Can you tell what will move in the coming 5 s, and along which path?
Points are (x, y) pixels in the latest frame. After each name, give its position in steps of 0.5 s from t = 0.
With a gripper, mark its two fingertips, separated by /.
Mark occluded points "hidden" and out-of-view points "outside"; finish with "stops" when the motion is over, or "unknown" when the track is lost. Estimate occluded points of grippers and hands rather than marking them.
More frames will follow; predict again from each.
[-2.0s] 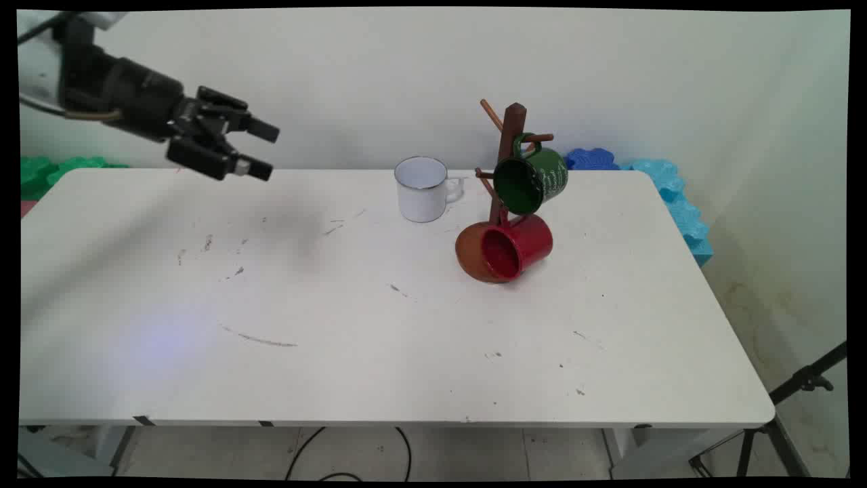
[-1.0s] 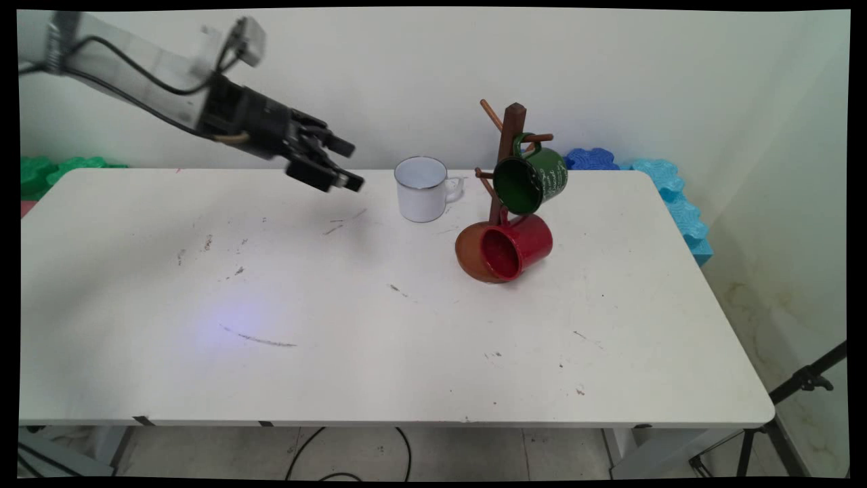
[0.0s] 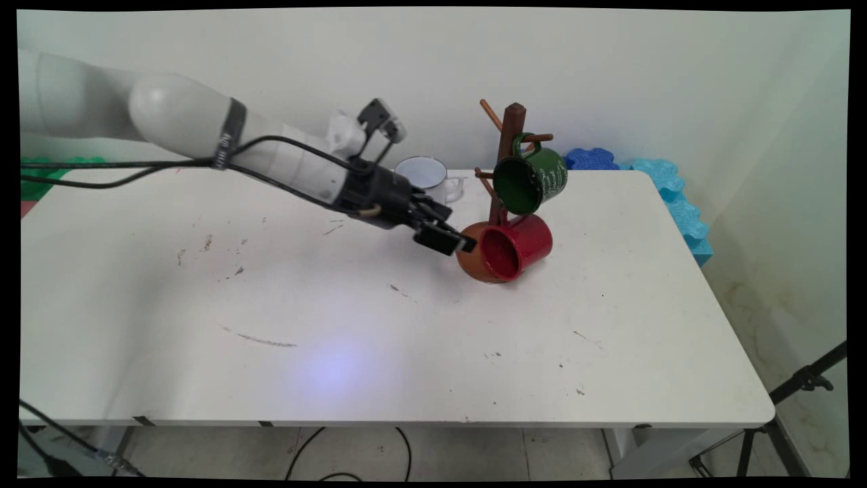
robot gripper: (474, 245)/(451, 213) (519, 250)/(490, 215) (538, 245)/(507, 210) (544, 233)/(513, 199) (550, 221)/(519, 187) (559, 220)/(529, 187) (565, 221)/(535, 188) (567, 223)/(537, 190) (568, 223)/(540, 191) (563, 211)/(547, 193) (558, 199)/(554, 194)

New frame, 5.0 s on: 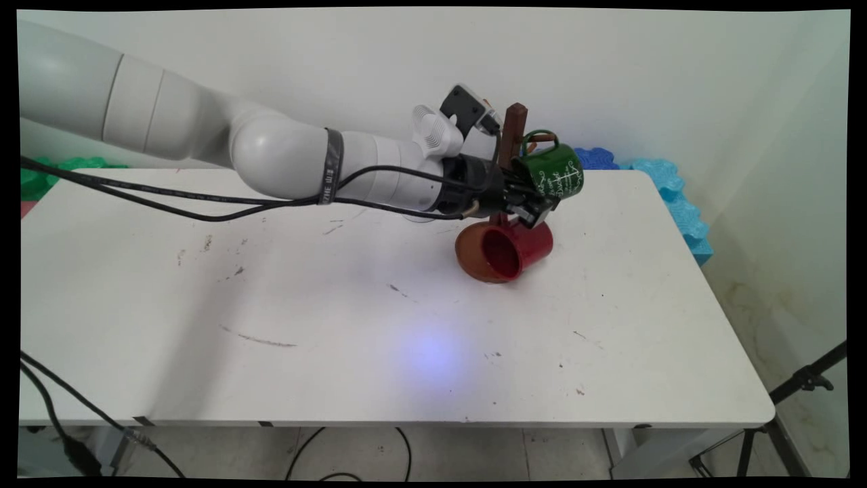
green mug: (547, 172) (549, 167) (555, 167) (554, 168) (552, 170) (554, 172) (558, 176) (530, 194) (491, 199) (452, 204) (413, 212)
robot gripper: (558, 199)/(554, 194) (560, 192)/(556, 187) (565, 190)/(561, 184) (564, 191)/(560, 185) (563, 192)/(559, 187) (564, 194)/(560, 189) (566, 201)/(562, 195) (536, 220)/(533, 214) (493, 224)/(491, 219) (450, 227)/(448, 222) (408, 235)/(407, 229)

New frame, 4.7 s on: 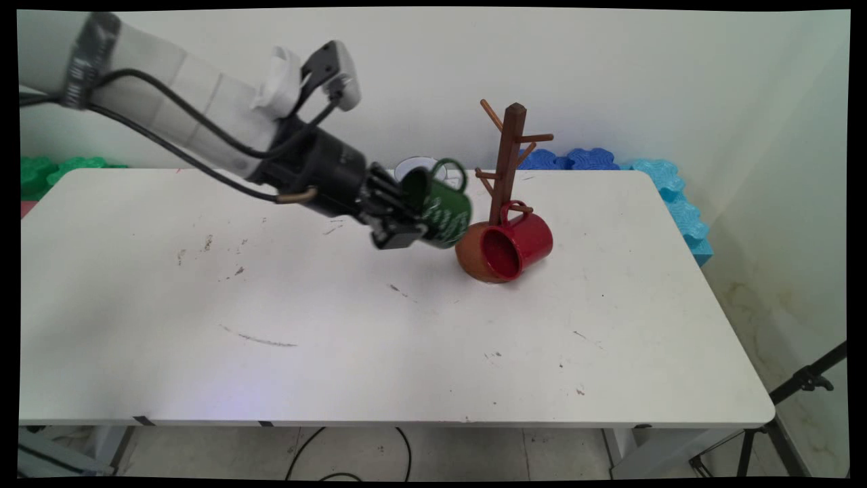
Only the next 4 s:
green mug: (433, 206) (396, 218) (358, 229) (359, 225) (362, 220) (374, 218) (386, 228) (391, 235) (397, 239)
robot gripper: (429, 229)/(428, 224) (389, 240)/(388, 235) (348, 251)/(348, 245) (350, 246)/(350, 240) (352, 240)/(352, 235) (366, 237)/(366, 232) (379, 245)/(379, 240) (384, 252)/(384, 246) (391, 264)/(386, 239)

